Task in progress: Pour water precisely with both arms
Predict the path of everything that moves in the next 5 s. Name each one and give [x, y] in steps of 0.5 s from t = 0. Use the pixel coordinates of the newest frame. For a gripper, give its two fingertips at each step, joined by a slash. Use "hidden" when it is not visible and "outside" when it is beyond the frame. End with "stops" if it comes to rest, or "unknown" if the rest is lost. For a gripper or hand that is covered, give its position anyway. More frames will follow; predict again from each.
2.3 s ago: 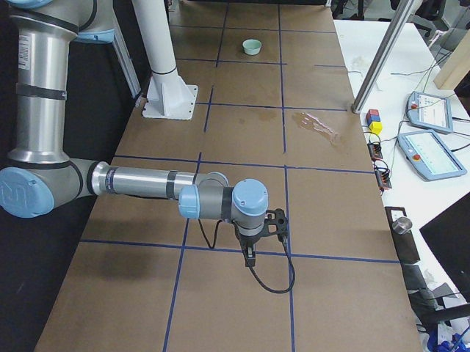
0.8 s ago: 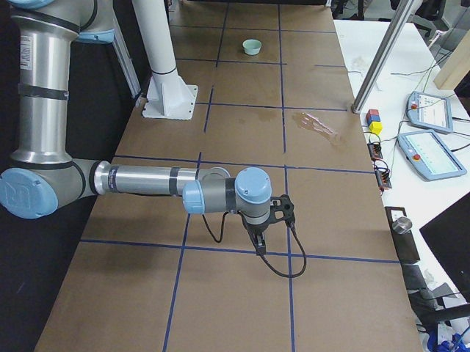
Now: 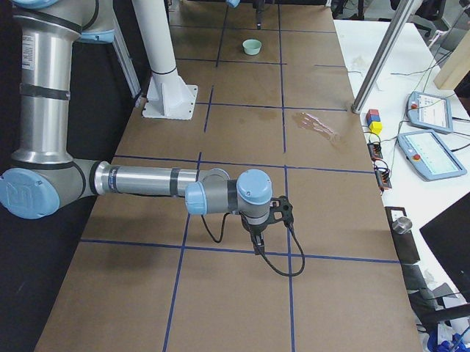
light green bowl: [252, 47] [252, 47] [253, 47] [257, 49] [259, 56] [256, 75] [254, 94] [253, 101] stops
robot's left gripper: [258, 28]/[258, 33] [252, 42]/[252, 47] [251, 47]/[251, 47] [252, 48]/[252, 48] [263, 52]/[263, 52] [260, 77]/[260, 77] [251, 98]/[251, 98] [251, 97]/[252, 99] [255, 74]/[257, 81] [259, 58]/[258, 65] [260, 54]/[258, 61]
robot's right gripper: [253, 224]/[258, 249] [253, 224]/[258, 249] [253, 224]/[258, 249] [253, 224]/[258, 249] [253, 223]/[258, 249] [253, 223]/[258, 249] [253, 223]/[258, 249] [254, 223]/[259, 248] [256, 214]/[261, 239] [256, 184]/[258, 207] [243, 159]/[242, 179]

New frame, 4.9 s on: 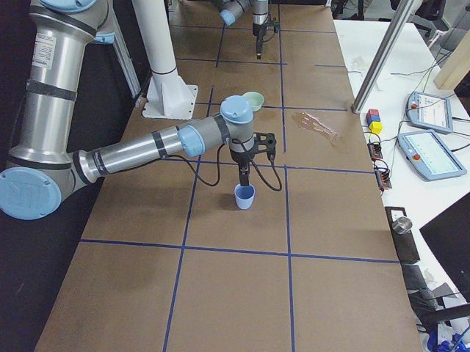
robot's right gripper: [246, 163]/[246, 185] [234, 159]/[233, 179] [230, 172]/[229, 192] [233, 181]/[231, 201] [233, 186]/[231, 205] [235, 191]/[235, 209] [238, 191]/[239, 208] [239, 190]/[240, 207] [242, 191]/[243, 208] [247, 191]/[247, 208] [249, 193]/[249, 210]

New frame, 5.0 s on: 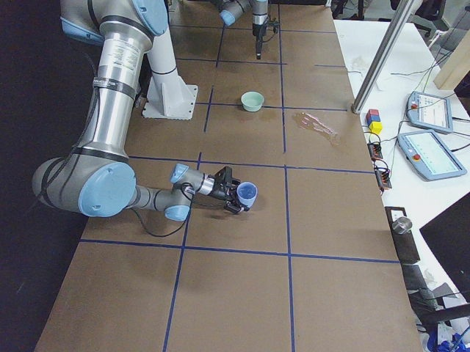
light blue cup: [247, 195] [250, 182] [253, 170] [257, 154] [263, 132] [264, 117] [262, 106] [260, 105] [259, 103] stops
robot's right gripper: [249, 193]/[249, 210] [252, 193]/[252, 207] [255, 181]/[256, 195] [259, 152]/[263, 163] [265, 131]/[270, 140] [267, 115]/[271, 122] [264, 109]/[268, 112] [262, 110]/[266, 110] [261, 110]/[265, 109] [261, 107]/[265, 104] [260, 106]/[264, 102]

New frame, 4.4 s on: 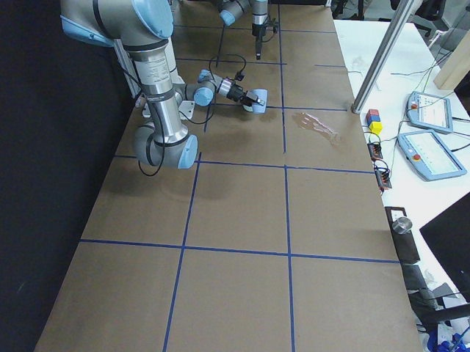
light blue cup: [259, 101] [259, 100] [258, 99] [258, 98] [258, 98] [258, 98] [258, 98] [258, 96] [259, 93] [259, 91] [260, 103]
robot's right gripper: [261, 108]/[265, 105] [260, 106]/[264, 102] [260, 107]/[264, 102] [260, 106]/[264, 101] [260, 107]/[264, 101] [260, 107]/[264, 102] [260, 107]/[264, 102] [260, 107]/[264, 101] [261, 103]/[265, 98] [261, 98]/[265, 96] [262, 96]/[265, 100]

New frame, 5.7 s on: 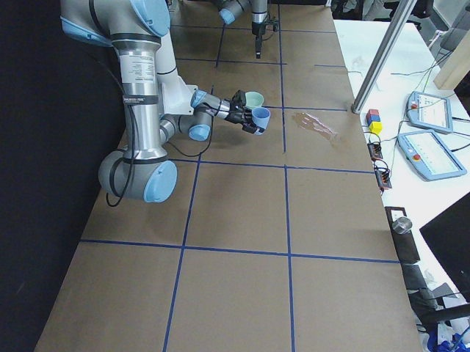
light blue cup: [261, 120] [261, 148] [262, 175] [263, 185] [264, 186] stops
robot's right gripper: [263, 121]/[265, 131] [259, 151]/[262, 164] [262, 180]/[264, 193] [268, 185]/[270, 198] [268, 187]/[270, 200] [268, 187]/[270, 200] [268, 187]/[270, 201] [267, 187]/[269, 203] [266, 186]/[268, 203] [260, 184]/[263, 201] [248, 190]/[252, 208]

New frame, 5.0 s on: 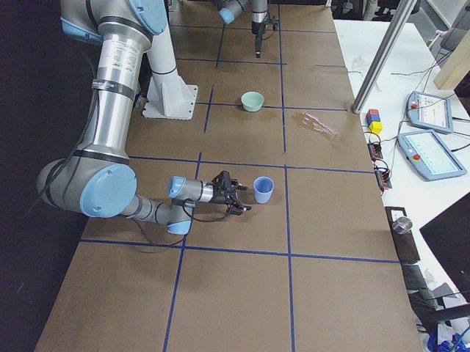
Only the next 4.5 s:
robot's left gripper: [259, 54]/[258, 60] [259, 53]/[258, 60] [258, 54]/[258, 60] [258, 54]/[258, 60] [258, 54]/[258, 60] [259, 56]/[259, 62] [258, 61]/[259, 68] [255, 71]/[258, 78] [251, 84]/[254, 91] [250, 92]/[253, 99]
robot's right gripper: [248, 190]/[252, 208] [238, 200]/[241, 220] [233, 206]/[238, 227] [240, 215]/[244, 237] [250, 225]/[255, 250] [253, 233]/[256, 259] [250, 229]/[252, 256] [243, 230]/[247, 257] [242, 234]/[246, 262] [241, 235]/[245, 263]

